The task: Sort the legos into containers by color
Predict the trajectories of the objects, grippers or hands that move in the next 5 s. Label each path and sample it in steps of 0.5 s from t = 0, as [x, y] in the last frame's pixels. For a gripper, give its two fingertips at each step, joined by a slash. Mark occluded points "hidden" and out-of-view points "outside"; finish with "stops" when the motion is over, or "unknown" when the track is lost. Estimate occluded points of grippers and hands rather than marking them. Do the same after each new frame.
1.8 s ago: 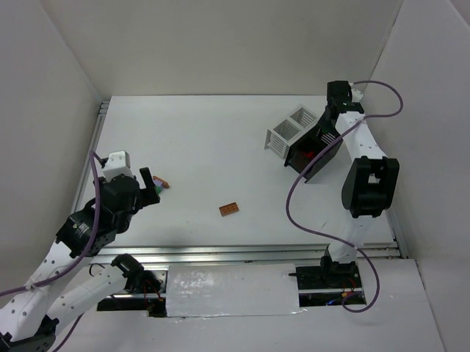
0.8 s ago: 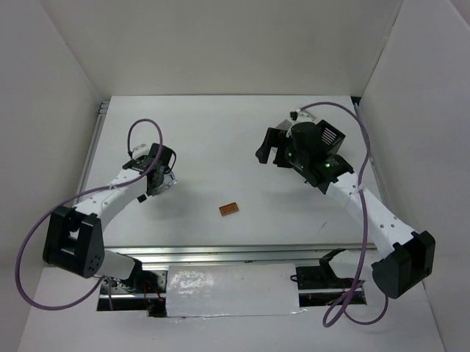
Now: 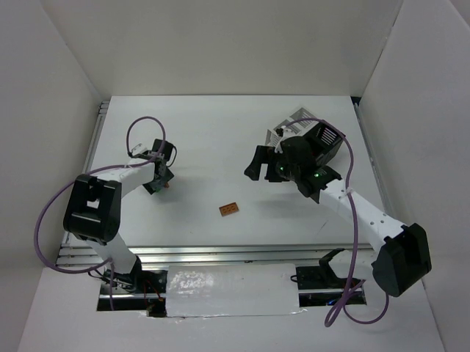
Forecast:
green lego brick: hidden hidden [217, 180] [230, 186] [239, 188] [247, 193] [244, 204] stops
light purple lego brick: hidden hidden [214, 177] hidden hidden [254, 196] [251, 206] [251, 209] stops
orange lego plate: [161, 182] [199, 180] [220, 179] hidden hidden [257, 199] [255, 209] [255, 212] stops
robot's left gripper: [153, 190]/[164, 180] [173, 185]/[188, 179] [221, 184]/[233, 195] [228, 184]/[239, 197] [223, 177]/[242, 195] [233, 193]/[244, 216] [243, 200]/[249, 219] [245, 204]/[248, 213] stops
robot's right gripper: [245, 171]/[267, 172] [245, 174]/[264, 177] [234, 180]/[252, 183] [232, 187]/[238, 188] [241, 181]/[247, 181] [254, 198]/[254, 191] [249, 210]/[248, 202] [249, 213]/[248, 205] [249, 213]/[248, 205] [250, 216]/[248, 198] [253, 213]/[252, 197]

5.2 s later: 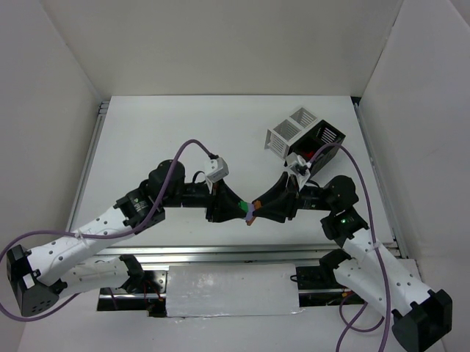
light purple lego brick: [250, 210] [250, 210] [250, 207] [251, 208] [239, 197] [221, 180] hidden hidden hidden hidden hidden
orange lego plate: [253, 213] [253, 212] [254, 211] [254, 212] [269, 187] [290, 150] hidden hidden [303, 115] [303, 116] hidden
robot's left gripper: [244, 204]/[246, 214] [245, 198]/[250, 222] [250, 206]/[252, 216] [251, 206]/[252, 216] [247, 201]/[250, 211] [225, 182]/[233, 188] [183, 186]/[194, 191] [166, 186]/[178, 189] [163, 185]/[176, 187] stops
robot's right gripper: [253, 210]/[252, 202] [253, 210]/[252, 202] [253, 209]/[252, 200] [254, 210]/[253, 201] [257, 205]/[257, 197] [278, 151]/[286, 152] [315, 99]/[323, 105] [311, 100]/[320, 104] [307, 104]/[315, 108] [303, 108]/[314, 114] [293, 103]/[314, 113]

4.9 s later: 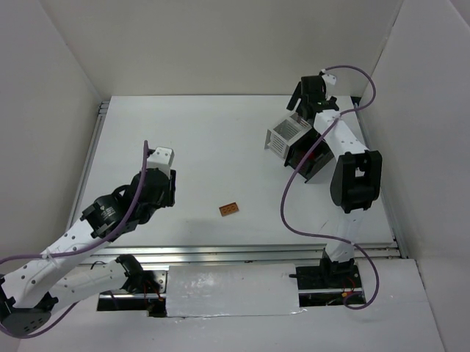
green lego brick: hidden hidden [207, 199] [229, 202] [235, 205] [239, 205] [238, 204] [238, 208] stops
light purple lego brick: hidden hidden [214, 201] [236, 205] [243, 208] [248, 208] [247, 206] [246, 210] stops
robot's left gripper: [162, 185]/[175, 187] [165, 185]/[177, 188] [212, 200]/[217, 208] [237, 202]/[238, 214] [248, 205]/[247, 218] [250, 204]/[250, 217] [250, 194]/[251, 216] [243, 191]/[247, 221] [241, 201]/[242, 225] [242, 203]/[242, 222] [240, 205]/[241, 219]
robot's right gripper: [296, 106]/[317, 116] [248, 137]/[270, 139] [243, 192]/[247, 177] [236, 201]/[239, 204] [248, 202]/[245, 210] [247, 201]/[244, 206] [247, 197]/[243, 203] [248, 200]/[245, 206] stops

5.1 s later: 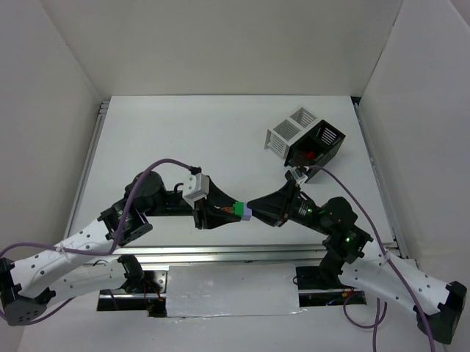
green lego brick: [239, 210] [223, 192] [198, 184] [194, 192] [196, 194] [232, 185] [246, 196] [257, 194] [260, 193] [288, 160] hidden
light purple lego brick: [247, 211] [256, 191] [277, 121] hidden [285, 136] stops
robot's left gripper: [240, 205]/[241, 219] [223, 188]/[229, 199] [196, 181]/[206, 188] [183, 190]/[193, 197] [193, 193]/[202, 200] [232, 184]/[239, 191] [246, 193]/[249, 204] [260, 192]/[262, 205] [263, 191]/[265, 204] [237, 170]/[256, 191] [191, 174]/[217, 176]
robot's right gripper: [246, 202]/[243, 207] [259, 182]/[258, 186] [280, 116]/[288, 122] [285, 121]/[294, 125] [272, 121]/[293, 129] [262, 182]/[270, 169] [265, 187]/[272, 195] [260, 190]/[261, 201] [255, 195]/[253, 199] [272, 166]/[276, 171] [323, 121]/[330, 128]

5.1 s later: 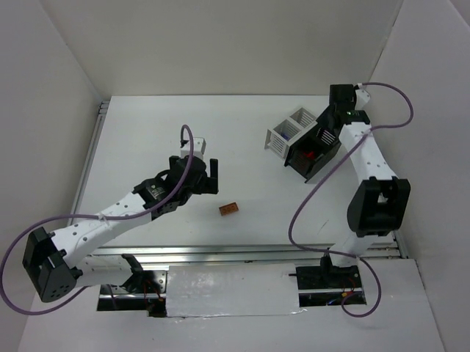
orange lego plate: [229, 209] [229, 209] [229, 209] [229, 209] [229, 209] [228, 206] [237, 186] hidden [300, 116] stops
robot's left gripper: [189, 176]/[216, 178] [189, 180]/[215, 181] [168, 185]/[194, 178] [141, 181]/[169, 172] [146, 190]/[175, 188] [148, 190]/[176, 190] [146, 191]/[174, 191] [149, 190]/[176, 190] stops
robot's right gripper: [324, 121]/[332, 128] [323, 121]/[340, 135] [244, 155]/[270, 156] [217, 202]/[242, 196] [219, 214]/[241, 205] [218, 212]/[234, 206] [245, 155]/[263, 156] [292, 99]/[309, 106] [295, 109]/[312, 115] stops

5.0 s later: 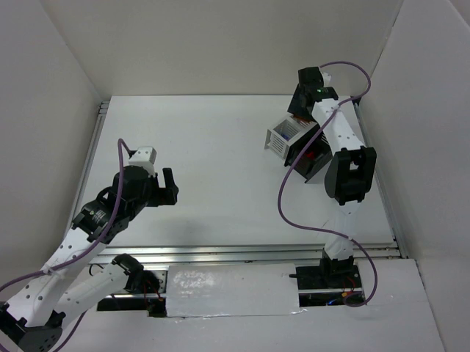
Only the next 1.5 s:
robot's left gripper: [150, 188]/[177, 188] [151, 188]/[178, 189] [150, 188]/[177, 188] [117, 176]/[146, 166]
robot's right gripper: [296, 112]/[312, 118] [298, 111]/[315, 118] [296, 104]/[318, 113] [320, 138]/[346, 146]

